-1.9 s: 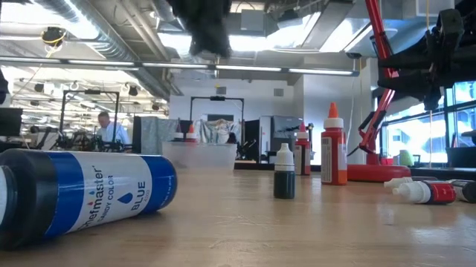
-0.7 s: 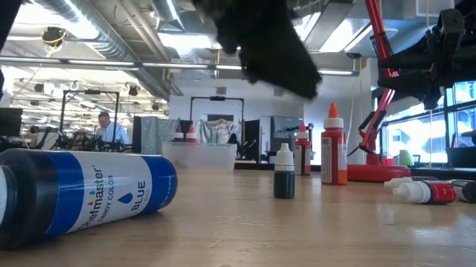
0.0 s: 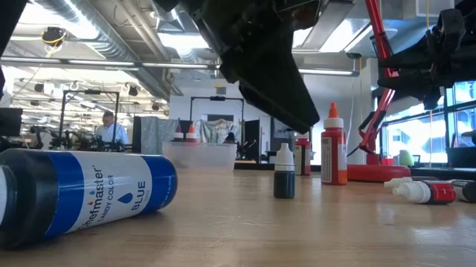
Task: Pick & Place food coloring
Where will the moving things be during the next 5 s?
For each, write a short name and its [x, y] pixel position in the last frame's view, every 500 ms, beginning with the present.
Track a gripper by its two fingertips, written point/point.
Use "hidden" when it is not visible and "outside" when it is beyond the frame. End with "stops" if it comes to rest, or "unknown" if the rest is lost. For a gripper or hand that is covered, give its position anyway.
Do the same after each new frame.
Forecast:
small dark bottle with white cap: [284, 173] [284, 173] [284, 173] [285, 173] [256, 138] [215, 98] [194, 118] [189, 150] [188, 158] stops
robot's left gripper: [305, 131]/[311, 123] [285, 164]/[288, 165] [283, 169]/[284, 170] [283, 169]/[284, 170] [261, 140]/[263, 139] [209, 83]/[212, 83] [193, 123]/[196, 124] [188, 151]/[190, 153] stops

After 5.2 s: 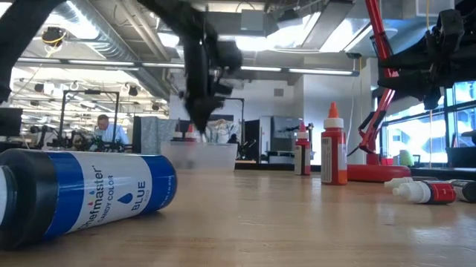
robot's left gripper: [201, 129]/[204, 131] [232, 24]/[234, 14] outside outside outside outside outside outside [127, 8]/outside [41, 48]/[43, 35] outside/[10, 92]
robot's right gripper: [376, 66]/[376, 83] [376, 66]/[376, 83] [376, 66]/[376, 83] [376, 66]/[376, 83] [380, 36]/[377, 54] [381, 33]/[378, 50] [381, 34]/[378, 51] stops

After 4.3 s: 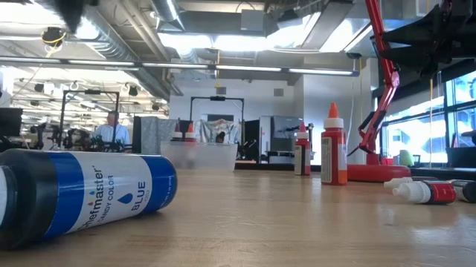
robot's left gripper: [67, 33]/[64, 12] [7, 74]/[20, 72] outside outside/[7, 154] outside outside outside outside outside [110, 113]/[114, 111] [191, 93]/[194, 92]

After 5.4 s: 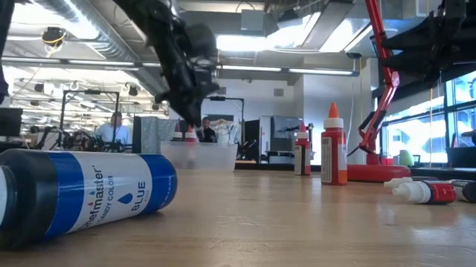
robot's left gripper: [195, 129]/[198, 129] [193, 152]/[196, 152] [194, 151]/[197, 152] [194, 152]/[199, 153] [205, 122]/[212, 120] [199, 52]/[203, 43] [61, 69]/[76, 65] outside outside outside outside
robot's right gripper: [379, 46]/[378, 62] [379, 46]/[378, 62] [379, 46]/[378, 62] [379, 46]/[378, 62] [378, 48]/[378, 64] [378, 53]/[378, 68] [378, 57]/[378, 70] [378, 57]/[378, 71] [378, 57]/[378, 71] [378, 56]/[378, 72] [381, 51]/[377, 68]

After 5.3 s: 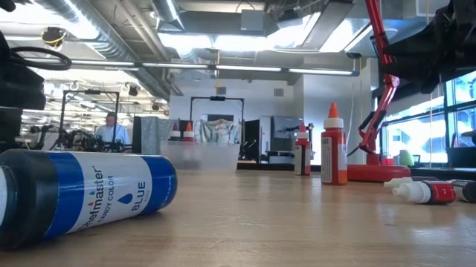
small dark food coloring bottle: hidden hidden hidden hidden hidden [170, 88] [202, 101] [219, 131] [219, 147] [221, 148] [222, 157]
robot's left gripper: outside outside outside outside [28, 147]/[38, 145] [157, 100]/[162, 97] [207, 106]/[210, 105] [219, 139]/[222, 139] [219, 153]/[221, 153] [222, 152]/[224, 152] [222, 151]/[226, 152]
robot's right gripper: [380, 53]/[377, 69] [379, 55]/[377, 70] [379, 54]/[377, 71] [379, 54]/[377, 71] [378, 56]/[378, 72] [378, 57]/[379, 74] [377, 61]/[381, 77] stops

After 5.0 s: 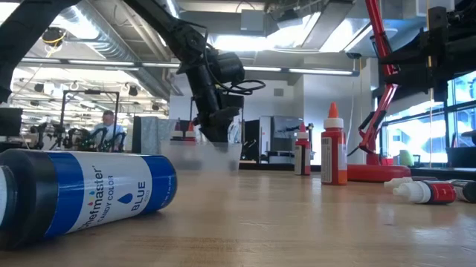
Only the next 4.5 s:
orange food coloring bottle: [334, 148] [334, 148] [334, 148] [334, 148] [334, 148] [334, 148] [335, 148] [326, 141] [289, 124] [231, 112]
robot's left gripper: [222, 151]/[226, 152] [242, 84]/[247, 79] [254, 38]/[259, 26] [246, 26]/[253, 12] [245, 28]/[253, 15] [245, 28]/[253, 15] [245, 28]/[253, 15] [239, 33]/[247, 20] [237, 27]/[244, 12] [248, 7]/outside
robot's right gripper: [377, 62]/[382, 79] [380, 49]/[377, 67] [393, 16]/[380, 41] outside [362, 43]/[352, 57] [337, 109]/[335, 113] [326, 123]/[325, 125] [330, 127]/[329, 128] [290, 83]/[291, 90] [242, 83]/[245, 89]

